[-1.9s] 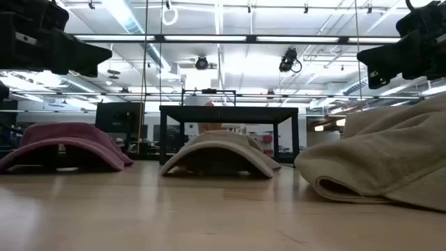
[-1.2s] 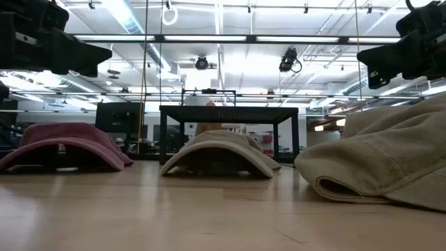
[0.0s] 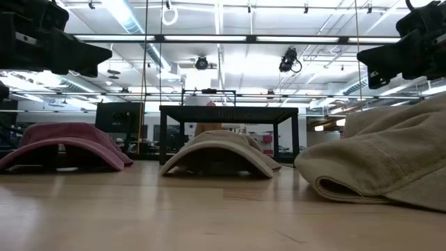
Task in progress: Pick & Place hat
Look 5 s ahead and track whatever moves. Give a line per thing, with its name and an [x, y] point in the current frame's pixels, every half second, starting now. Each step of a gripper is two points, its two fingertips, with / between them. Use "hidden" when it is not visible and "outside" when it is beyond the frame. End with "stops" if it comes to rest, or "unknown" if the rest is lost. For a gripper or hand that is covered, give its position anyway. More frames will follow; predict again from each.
robot's left gripper: [111, 55]/[109, 54] [111, 54]/[109, 54] [111, 55]/[109, 54] [111, 55]/[109, 54] [111, 55]/[109, 54] [111, 55]/[109, 54] [111, 55]/[109, 54] [111, 55]/[109, 54] [111, 54]/[109, 54] [112, 48]/[110, 47] outside

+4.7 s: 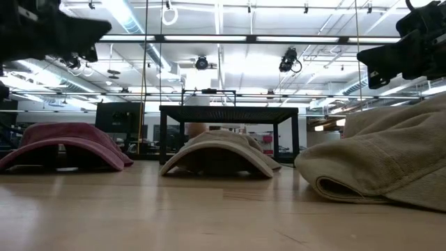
robot's left gripper: [111, 26]/[110, 24] outside outside outside outside outside outside outside outside outside outside

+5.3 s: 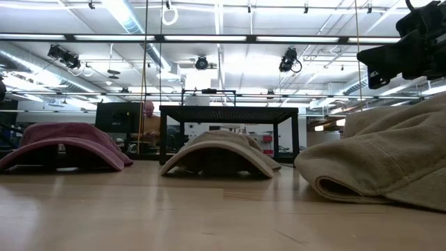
robot's left gripper: outside outside [139, 15]/[139, 15] [122, 43]/[122, 43] [101, 65]/[96, 65] [98, 78]/[83, 76] [106, 80]/[76, 80] [103, 97]/[71, 96] [89, 118]/[56, 118] [92, 118]/[59, 117] [90, 129]/[58, 127]

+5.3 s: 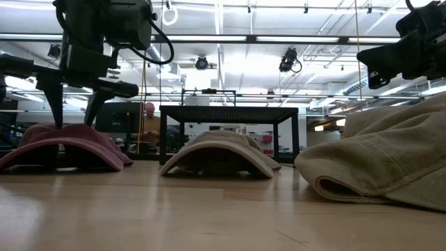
maroon baseball cap: [66, 147] [67, 147] [68, 147] [70, 145] [72, 142] [77, 133] [89, 113] [113, 79] [126, 70] [123, 76] [118, 85]
robot's left gripper: [85, 133]/[61, 131] [82, 134]/[69, 133] [77, 133]/[74, 133] [76, 133]/[75, 133] [73, 133]/[72, 132] [82, 108]/[81, 108] [84, 87]/[83, 87] [113, 54]/[112, 54] [119, 50]/[119, 49] [120, 56]/[119, 56] [119, 66]/[118, 66]

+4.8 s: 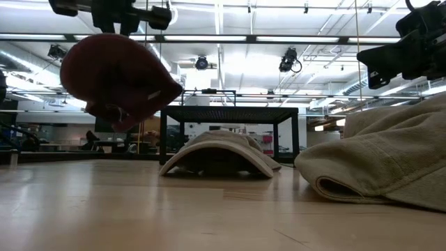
maroon baseball cap: [120, 79] [117, 98] [117, 123] [95, 138] [82, 148] [86, 149] stops
robot's left gripper: [119, 61]/[119, 61] [121, 76]/[120, 76] [117, 97]/[117, 97] [106, 117]/[104, 117] [91, 133]/[89, 132] [103, 135]/[101, 135] [112, 137]/[107, 136] [114, 137]/[98, 136] [129, 118]/[103, 118] [130, 103]/[106, 103] [135, 103]/[118, 105]

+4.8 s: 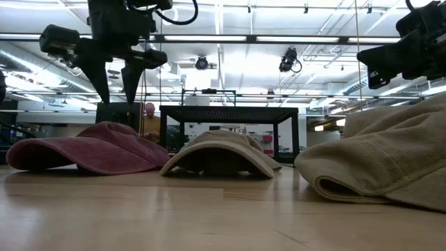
maroon baseball cap: [88, 149] [88, 149] [88, 149] [88, 149] [88, 149] [88, 149] [88, 149] [89, 149] [91, 149] [87, 139] [96, 112]
robot's left gripper: [131, 103]/[109, 103] [127, 96]/[113, 96] [119, 87]/[127, 82] [112, 88]/[126, 84] [102, 103]/[116, 103] [101, 116]/[114, 118] [102, 128]/[115, 131] [106, 128]/[111, 130] [108, 129]/[109, 129] [100, 118]/[101, 118] [107, 85]/[107, 85]

